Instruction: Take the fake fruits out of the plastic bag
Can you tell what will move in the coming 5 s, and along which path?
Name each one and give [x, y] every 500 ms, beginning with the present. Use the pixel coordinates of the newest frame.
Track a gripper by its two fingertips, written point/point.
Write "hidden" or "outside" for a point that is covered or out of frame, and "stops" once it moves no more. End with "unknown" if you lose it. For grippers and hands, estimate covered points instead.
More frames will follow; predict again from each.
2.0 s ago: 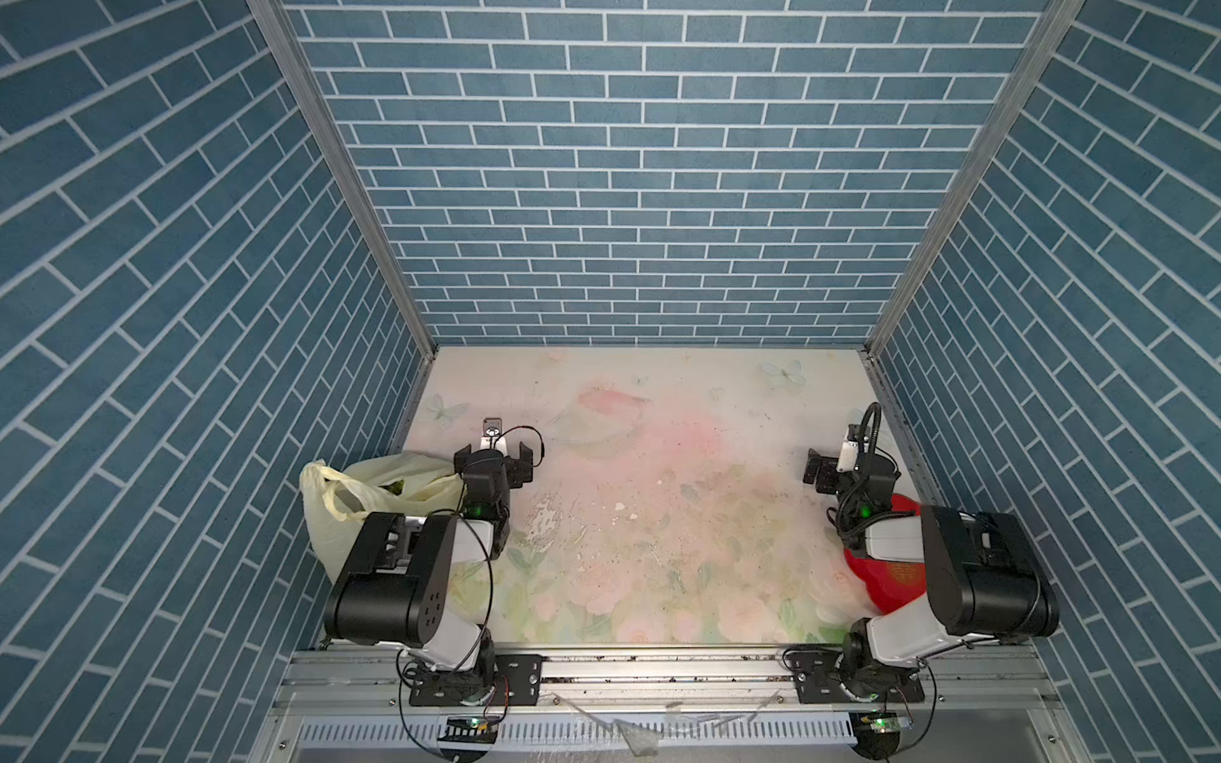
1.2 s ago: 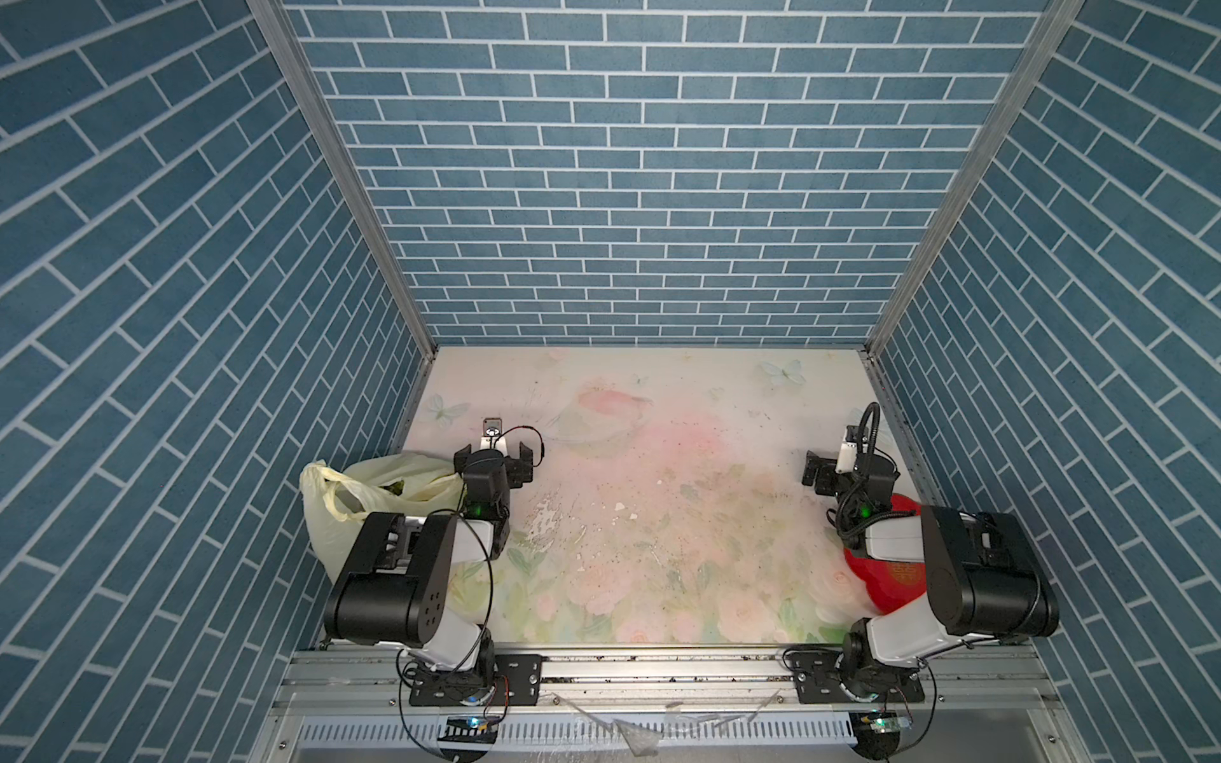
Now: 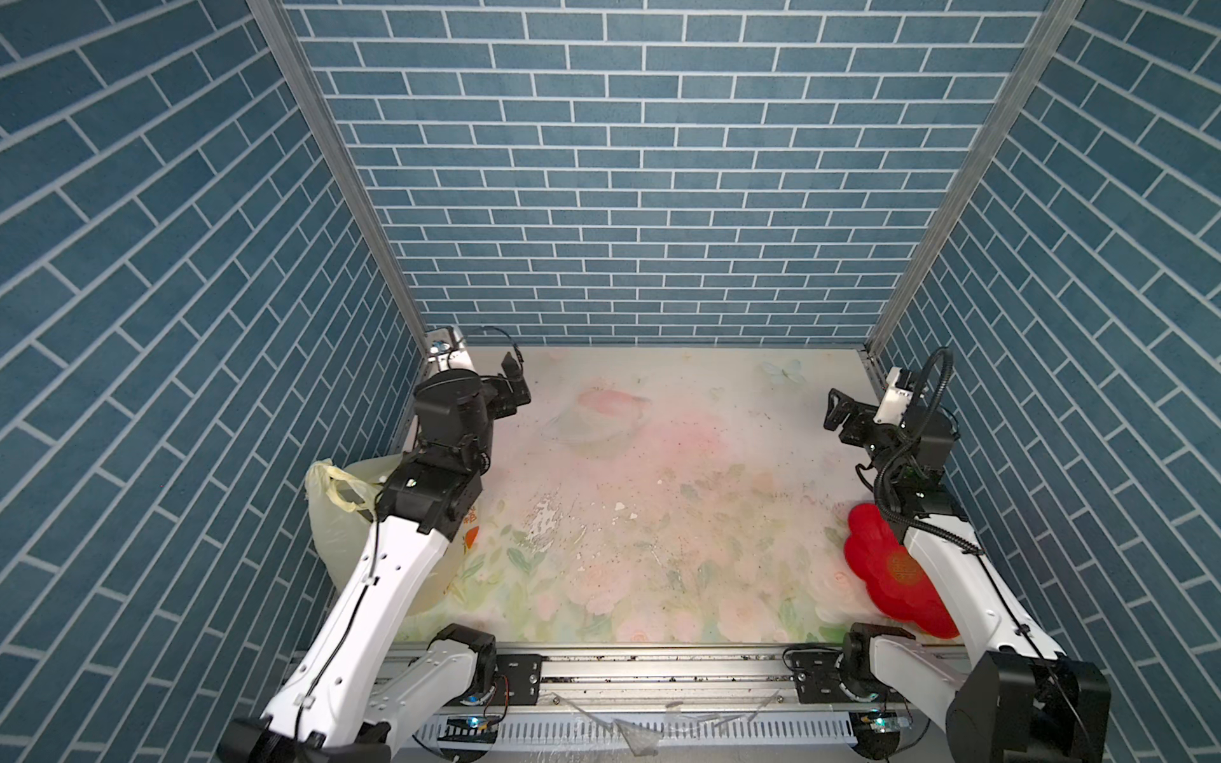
pale yellow plastic bag of fake fruits: [391, 530] [397, 532] [397, 532] [402, 527] [476, 494] [568, 453] [608, 444] [607, 455] [608, 458] [612, 452] [614, 446]
robot's left gripper: [450, 371]/[509, 357] [367, 451]/[436, 416] [323, 525]/[393, 478] [377, 487]/[402, 465] [464, 384]/[465, 383] [595, 333]/[595, 333] [654, 379]/[654, 379] [602, 389]/[641, 404] [584, 390]/[626, 400] [568, 402]/[612, 407] [567, 401]/[618, 409]
robot's right gripper: [832, 392]/[878, 405] [805, 414]/[841, 431] [803, 419]/[838, 437] [804, 420]/[840, 439] [807, 425]/[844, 445] [802, 418]/[839, 437] [766, 419]/[806, 426] [704, 426]/[742, 411] [648, 439]/[676, 405] [636, 406]/[661, 386] [657, 385]/[661, 383]

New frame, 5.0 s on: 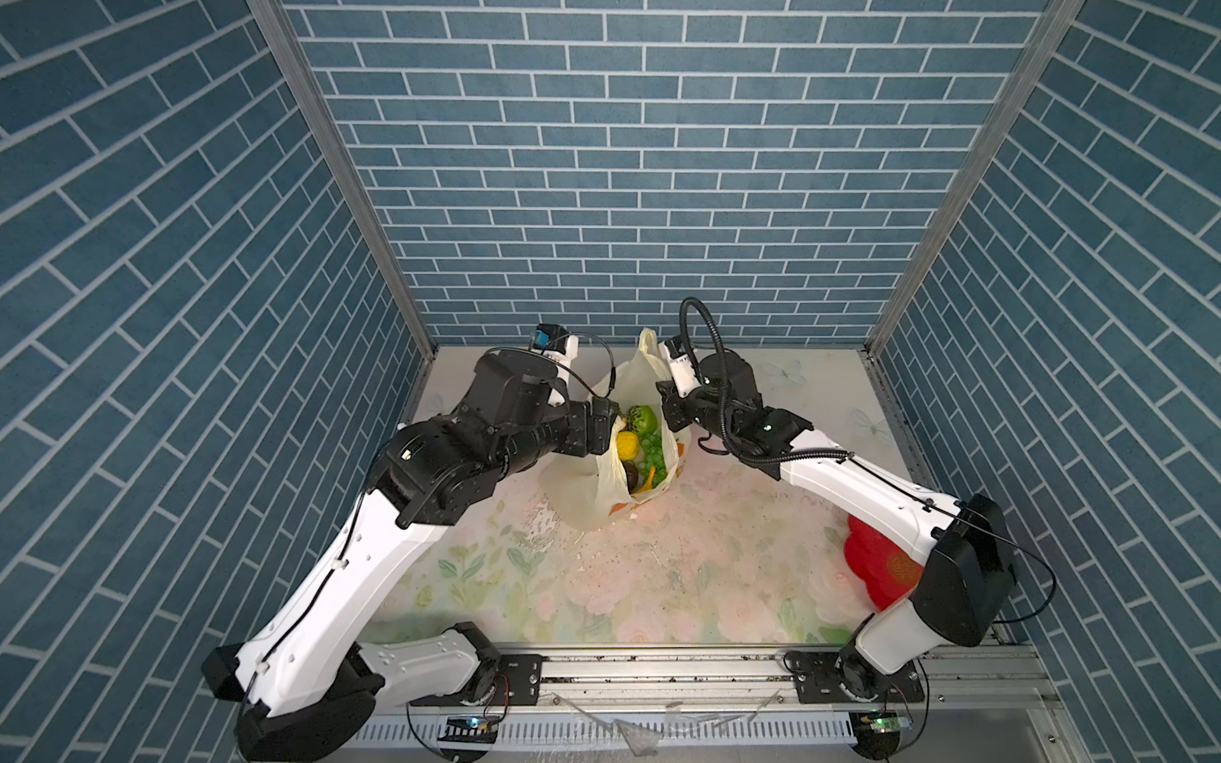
pale yellow plastic bag of fake fruits: [614, 446] [618, 444] [637, 409] [659, 415] [657, 440] [651, 439] [651, 439] [651, 439] [651, 437] [651, 437] [662, 439]
robot's left gripper: [567, 401]/[618, 409] [592, 433]/[613, 438] [614, 314]/[615, 314] [567, 386]/[567, 386] [553, 424]/[568, 420] [524, 406]/[572, 402] [608, 398]/[654, 414] [628, 437]/[666, 446] [587, 442]/[628, 445] [599, 439]/[614, 439] [596, 442]/[597, 442]
robot's right gripper: [657, 385]/[661, 383] [667, 377]/[668, 376] [711, 354]/[712, 354] [727, 388]/[727, 388] [733, 421]/[733, 421] [716, 417]/[716, 417] [710, 410]/[711, 410] [712, 409]/[712, 409] [711, 408]/[712, 408] [713, 407]/[713, 407] [730, 420]/[731, 420]

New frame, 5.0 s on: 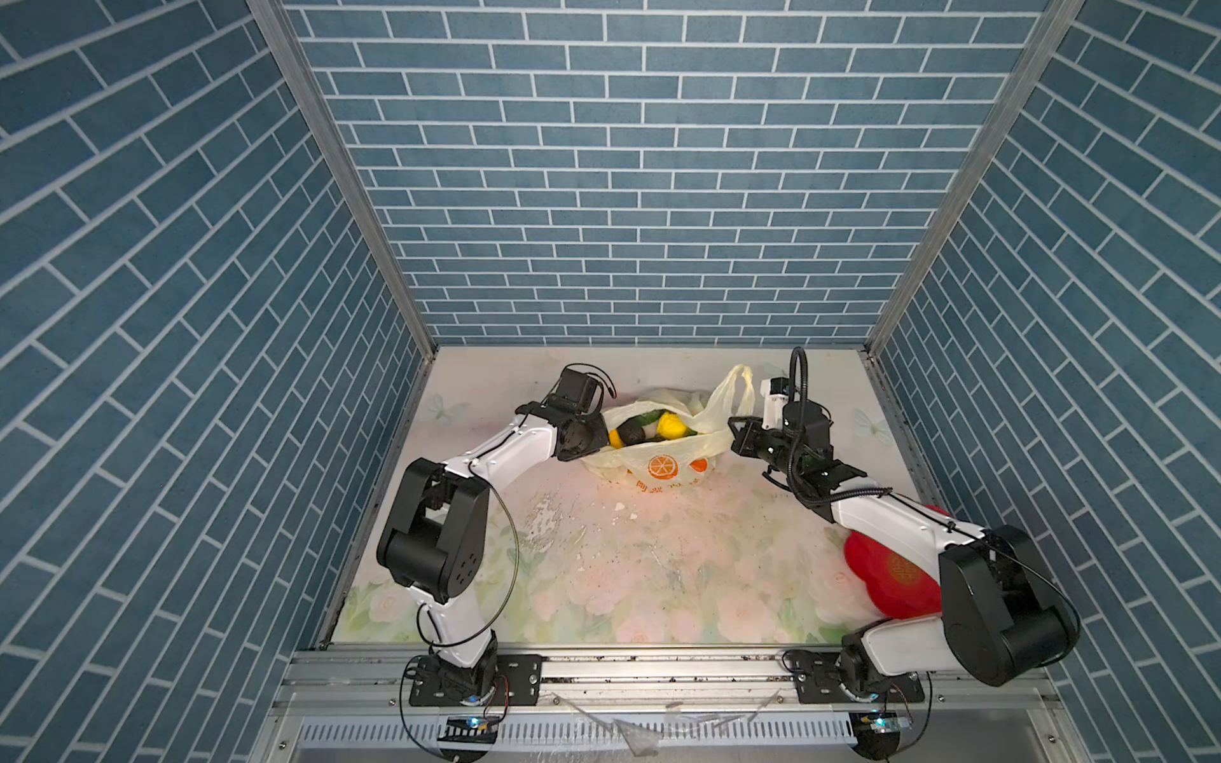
robot's left gripper: [596, 442]/[597, 442] [611, 423]/[611, 423] [611, 422]/[611, 422] [611, 420]/[611, 420] [611, 429]/[611, 429] [591, 425]/[592, 425] [577, 438]/[610, 436] [585, 465]/[586, 465] [613, 453]/[613, 453] [612, 447]/[613, 447] [593, 442]/[594, 442]
robot's right gripper: [730, 420]/[731, 420] [741, 411]/[771, 412] [731, 404]/[771, 393] [691, 417]/[728, 400] [717, 405]/[732, 399] [723, 382]/[724, 382] [718, 381]/[718, 381] [724, 376]/[725, 376] [723, 372]/[749, 377] [719, 389]/[748, 393] [748, 435]/[752, 436]

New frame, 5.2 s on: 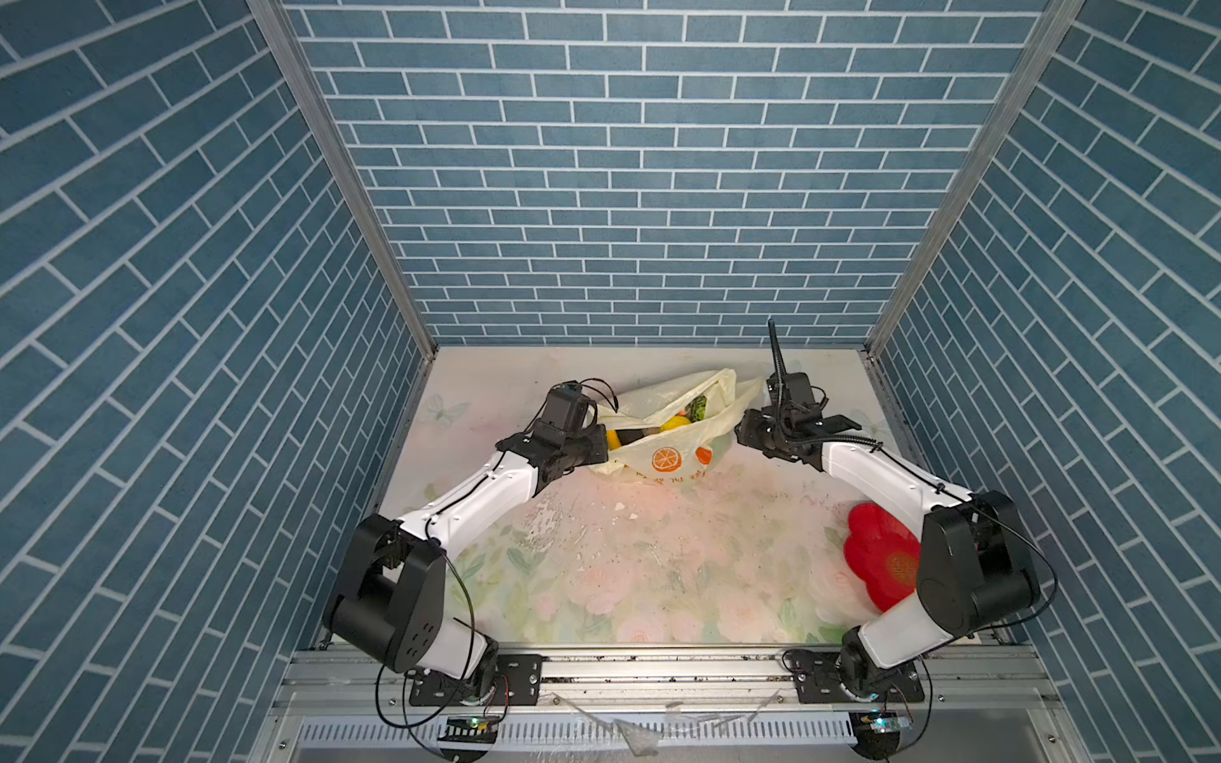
robot's left gripper: [600, 442]/[600, 442] [608, 445]/[609, 445] [591, 435]/[591, 435] [600, 427]/[600, 426] [596, 430]/[596, 430] [595, 429]/[596, 429] [571, 431]/[572, 430] [567, 441]/[597, 436] [575, 448]/[609, 444] [582, 476]/[583, 476] [582, 441]/[617, 445]
robot's right gripper: [736, 428]/[755, 434] [720, 404]/[744, 415] [732, 431]/[733, 431] [743, 438]/[758, 443] [733, 412]/[773, 409] [712, 421]/[751, 414] [741, 406]/[741, 406] [728, 406]/[729, 406] [725, 409]/[726, 409] [740, 388]/[740, 389] [737, 397]/[737, 397]

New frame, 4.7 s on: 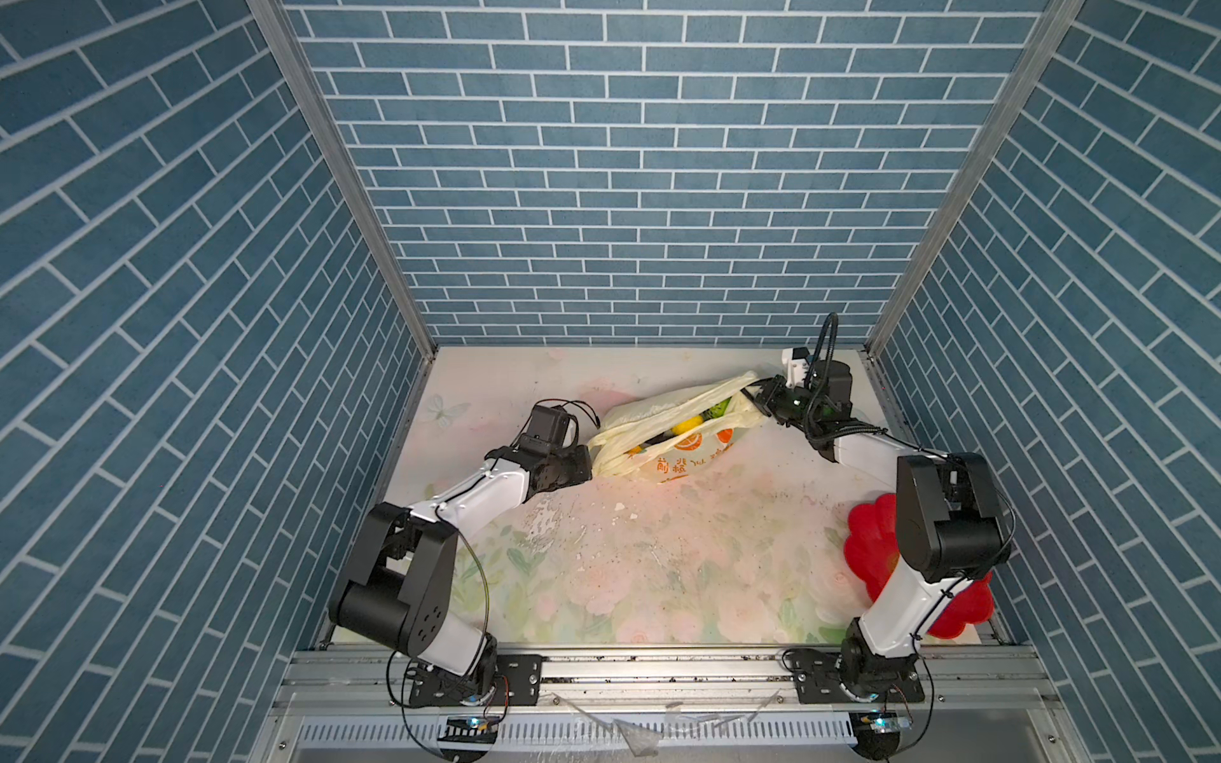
robot's left gripper: [585, 468]/[589, 467] [608, 423]/[649, 439] [625, 427]/[657, 448] [594, 439]/[612, 444] [592, 438]/[612, 440] [593, 442]/[624, 451] [604, 447]/[604, 448] [581, 441]/[582, 440] stops
robot's right gripper: [739, 385]/[739, 386] [735, 401]/[736, 401] [729, 398]/[729, 399] [735, 401]/[735, 401] [729, 388]/[729, 388] [727, 386]/[727, 386] [728, 384]/[728, 384] [706, 378]/[722, 384] [707, 389]/[742, 393] [695, 414]/[730, 419] [712, 439]/[726, 442]

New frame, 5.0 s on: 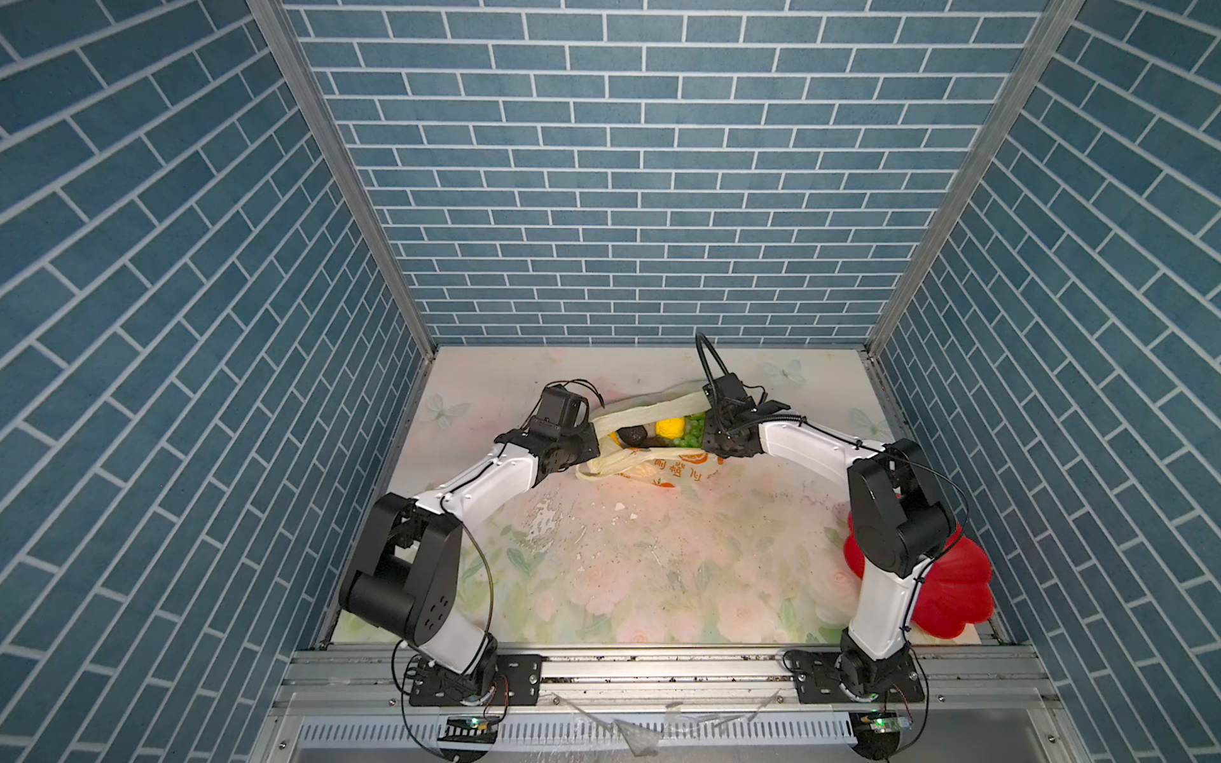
robot's left gripper: [588, 444]/[588, 444] [559, 431]/[560, 431] [561, 424]/[594, 413] [534, 434]/[578, 415] [542, 425]/[593, 412] [586, 449]/[617, 439] [592, 466]/[593, 465] [601, 464]/[601, 464] [606, 464]/[606, 464] [591, 468]/[592, 468] [568, 475]/[594, 468]
robot's right gripper: [711, 439]/[726, 442] [724, 441]/[724, 442] [715, 436]/[715, 436] [706, 441]/[707, 442] [705, 440]/[705, 440] [698, 434]/[699, 434] [705, 425]/[705, 425] [731, 424]/[756, 432] [708, 416]/[739, 414] [737, 406]/[738, 406] [725, 395]/[726, 395]

